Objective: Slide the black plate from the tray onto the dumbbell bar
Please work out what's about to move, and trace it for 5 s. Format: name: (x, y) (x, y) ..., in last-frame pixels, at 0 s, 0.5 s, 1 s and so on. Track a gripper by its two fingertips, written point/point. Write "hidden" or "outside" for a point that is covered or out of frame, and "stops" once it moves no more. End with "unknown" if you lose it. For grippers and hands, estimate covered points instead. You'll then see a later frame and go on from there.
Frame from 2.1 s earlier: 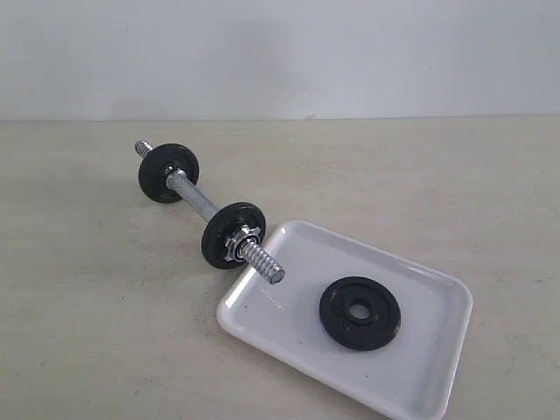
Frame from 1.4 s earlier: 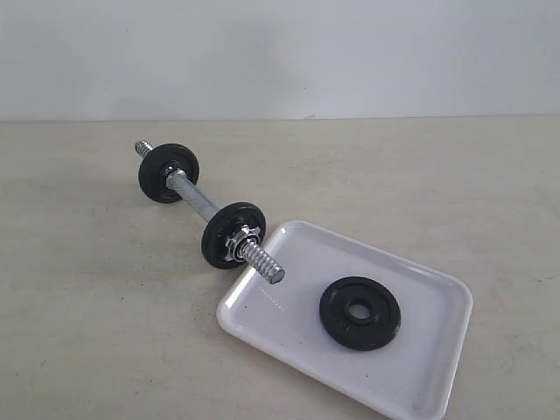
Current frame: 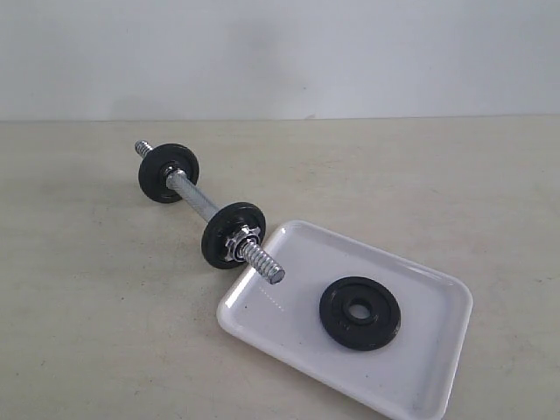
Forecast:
robot's left gripper: outside outside outside outside outside outside outside (44, 144)/(48, 144) outside (77, 156)/(80, 154) (65, 173)/(66, 177)

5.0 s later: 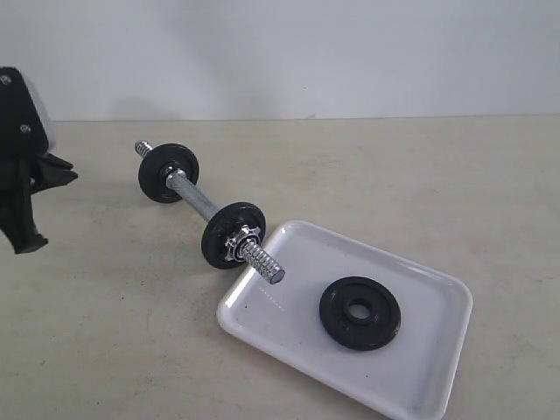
chrome dumbbell bar with plates: (205, 208) (205, 208) (205, 208) (205, 208) (205, 208) (205, 208) (205, 208) (204, 208) (205, 210) (198, 218) (129, 242)
robot's left gripper: (65, 173)/(66, 177) outside (70, 219)/(81, 218) (124, 237)/(177, 193) (163, 208)/(198, 156) (174, 218)/(204, 172) (176, 213)/(201, 171) (175, 210)/(199, 173) (185, 197)/(197, 178) (188, 207)/(204, 192) (146, 228)/(162, 226)
robot's right gripper: outside outside outside (553, 68)/(555, 68) (510, 96)/(512, 96) (509, 95)/(511, 94) stops

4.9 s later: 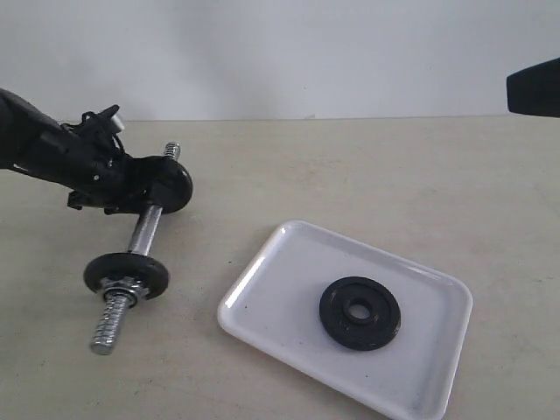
chrome dumbbell bar with plates: (143, 237) (74, 263) (57, 275) (62, 273) (87, 269) (111, 265) (121, 259) (123, 252) (125, 274) (140, 261) (140, 261)
robot's left gripper: (152, 221)/(172, 216) (114, 273)/(127, 277) (71, 296)/(104, 304) (40, 314)/(72, 318) (136, 286)/(151, 289) (125, 270)/(140, 274) (148, 278)/(162, 285) (138, 252)/(153, 261) (142, 269)/(156, 279) (156, 255)/(170, 264) (156, 254)/(170, 264)
robot's right gripper: (510, 92)/(512, 92) (509, 92)/(511, 92) (507, 97)/(509, 97) (506, 98)/(508, 97) (513, 110)/(515, 110) (529, 132)/(532, 131) (530, 133)/(533, 132) (528, 128)/(531, 126) (527, 125)/(530, 124) (529, 120)/(531, 119) (524, 104)/(527, 103)

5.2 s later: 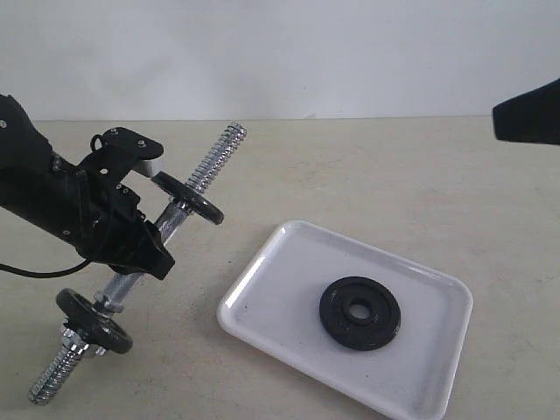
chrome dumbbell bar with plates: (140, 261) (116, 291) (101, 298) (97, 292) (99, 288) (101, 283) (104, 283) stops
robot's left gripper: (156, 255)/(170, 264) (139, 283)/(149, 297) (119, 302)/(126, 318) (119, 279)/(127, 296) (121, 278)/(129, 295) (123, 277)/(130, 293) stops
robot's right gripper: (490, 125)/(526, 118) (436, 162)/(498, 156) (358, 260)/(420, 234) (355, 303)/(413, 277) (355, 336)/(410, 308) (354, 338)/(406, 299) (341, 332)/(396, 298) (328, 325)/(384, 296) (326, 336)/(392, 303) (325, 344)/(395, 307) (320, 337)/(383, 310)

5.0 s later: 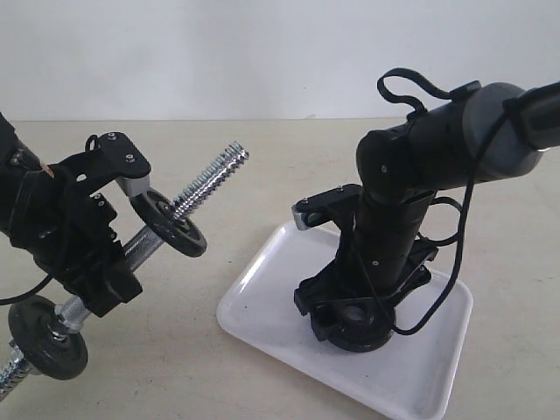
chrome dumbbell bar with plates: (106, 283) (106, 283) (106, 283) (113, 280) (142, 269) (156, 263) (165, 257) (164, 257) (163, 258) (158, 259) (149, 263)
black weight plate: (355, 315) (355, 315) (353, 314) (354, 234) (404, 141) (385, 129) (361, 118) (329, 125) (295, 126) (285, 140) (276, 154)
robot's left gripper: (126, 276)/(134, 292) (126, 276)/(135, 292) (127, 276)/(135, 292) (127, 276)/(134, 293) (158, 271)/(160, 291) (170, 265)/(171, 285) (183, 258)/(183, 279) (183, 258)/(183, 279) (182, 258)/(182, 279) (178, 259)/(178, 280) (167, 265)/(167, 287)
robot's right gripper: (320, 337)/(383, 310) (320, 337)/(382, 311) (318, 334)/(379, 306) (304, 255)/(369, 227) (363, 133)/(427, 144) (349, 119)/(408, 132) (326, 117)/(378, 135) (288, 126)/(339, 140) (265, 113)/(315, 135) (247, 133)/(300, 148) (242, 157)/(297, 165)

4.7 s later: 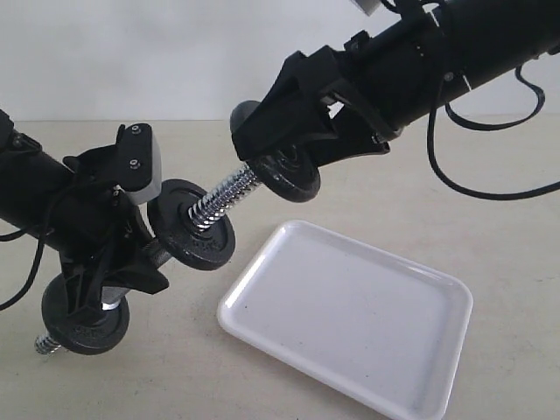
chrome dumbbell bar with plates: (147, 262) (151, 264) (156, 265) (172, 257) (178, 254) (178, 251) (177, 251) (174, 259) (171, 265) (168, 255) (166, 250)
black weight plate: (275, 151) (277, 156) (279, 160) (275, 165) (274, 165) (274, 160) (269, 165) (253, 195) (238, 222) (230, 199) (225, 186)
robot's left gripper: (169, 262)/(169, 283) (168, 265)/(168, 287) (176, 261)/(177, 283) (196, 250)/(198, 271) (197, 249)/(199, 270) (197, 247)/(199, 267) (197, 244)/(200, 265) (193, 256)/(193, 277) (192, 252)/(194, 273) (190, 240)/(195, 258) (184, 220)/(194, 234)
robot's right gripper: (238, 149)/(293, 161) (249, 164)/(304, 165) (246, 157)/(302, 158) (242, 162)/(298, 164) (243, 163)/(297, 162) (243, 158)/(298, 157) (236, 143)/(301, 145) (236, 125)/(305, 132) (242, 88)/(316, 94) (323, 84)/(325, 84) (348, 127)/(349, 127)

